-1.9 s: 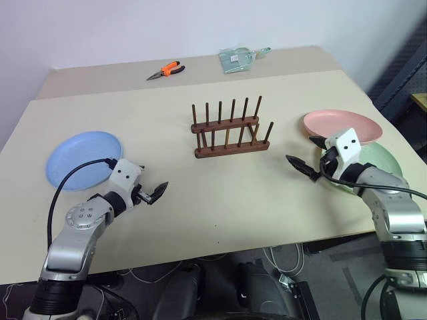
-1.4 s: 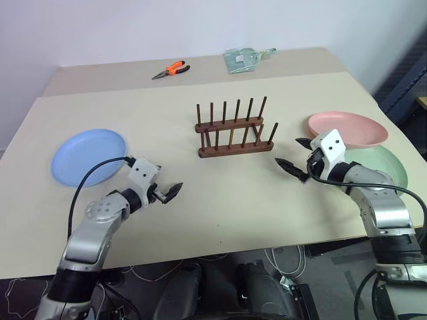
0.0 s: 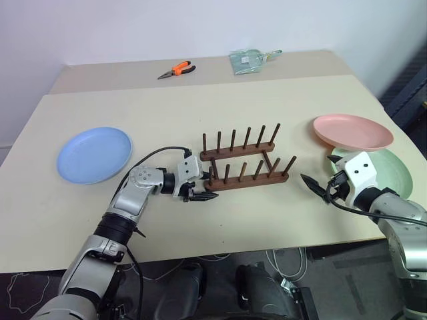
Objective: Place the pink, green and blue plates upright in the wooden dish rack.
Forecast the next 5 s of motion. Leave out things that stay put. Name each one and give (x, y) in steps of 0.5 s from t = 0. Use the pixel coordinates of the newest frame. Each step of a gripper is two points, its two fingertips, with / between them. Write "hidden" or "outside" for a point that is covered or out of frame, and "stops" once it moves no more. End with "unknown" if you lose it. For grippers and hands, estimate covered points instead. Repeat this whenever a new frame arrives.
wooden dish rack: (246, 163) (239, 163) (240, 151) (232, 138) (230, 136) stops
pink plate: (352, 132) (345, 129) (350, 133) (346, 130) (345, 130) (345, 110) (293, 75) (273, 97) (264, 98) (261, 95) (259, 95)
green plate: (372, 172) (364, 170) (368, 174) (365, 171) (364, 171) (364, 171) (366, 171) (365, 169) stops
left gripper: (219, 195)/(212, 175) (198, 211)/(195, 201) (230, 187)/(222, 178) (215, 175)/(208, 166) (223, 179)/(216, 171) (227, 182)/(220, 174) (221, 176)/(213, 168) (219, 175)/(211, 167) (220, 178)/(212, 170) (222, 180)/(215, 172) (224, 181)/(216, 173)
right gripper: (300, 174)/(327, 156) (302, 189)/(304, 186) (267, 172)/(270, 169) (282, 159)/(296, 143) (337, 145)/(341, 135) (342, 129)/(343, 124) (287, 92)/(292, 90) (265, 99)/(273, 98) (306, 104)/(329, 99) (313, 118)/(342, 109) (282, 109)/(308, 99)

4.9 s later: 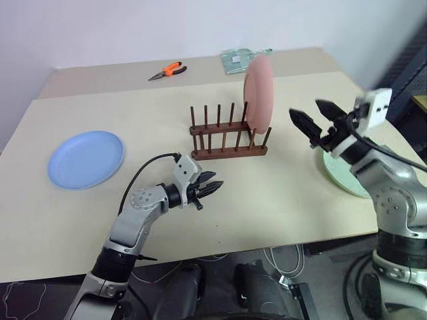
pink plate: (258, 95) (262, 95) (262, 99) (265, 106) (268, 110) (264, 109) (262, 109) (261, 108) (260, 108) (260, 107) (263, 108)
green plate: (362, 168) (366, 169) (366, 169) (366, 169) (368, 169) (375, 139) (280, 59) (247, 64) (235, 93) (229, 111) (232, 110)
left gripper: (223, 181)/(216, 173) (224, 181)/(217, 173) (224, 183)/(216, 175) (222, 187)/(215, 179) (225, 190)/(218, 181) (227, 189)/(220, 179) (201, 179)/(193, 170) (196, 180)/(186, 169) (199, 184)/(186, 170) (182, 179)/(163, 164) (105, 176)/(99, 175)
right gripper: (290, 109)/(316, 99) (253, 109)/(276, 97) (256, 121)/(277, 108) (288, 148)/(311, 133) (330, 173)/(343, 161) (351, 150)/(356, 142) (281, 51)/(289, 48) (248, 43)/(263, 38) (228, 62)/(251, 51) (213, 72)/(240, 47) (188, 119)/(205, 81)

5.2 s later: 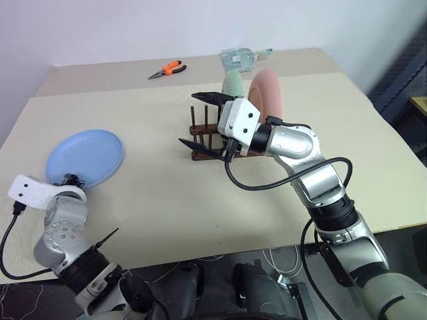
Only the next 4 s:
blue plate: (85, 159) (125, 91) (177, 61) (170, 68) (176, 74) (183, 85) (195, 94) (194, 113) (201, 113)
left gripper: (75, 175)/(73, 180) (90, 103)/(87, 105) (133, 62)/(130, 65) (87, 29)/(65, 49) (128, 99)/(103, 105) (161, 155)/(135, 149) (164, 158)/(139, 151) stops
right gripper: (178, 138)/(191, 95) (176, 151)/(184, 107) (178, 127)/(176, 106) (175, 116)/(173, 111) (174, 97)/(178, 94) (176, 85)/(185, 83) (186, 85)/(197, 84) (172, 72)/(202, 65) (287, 58)/(322, 33)

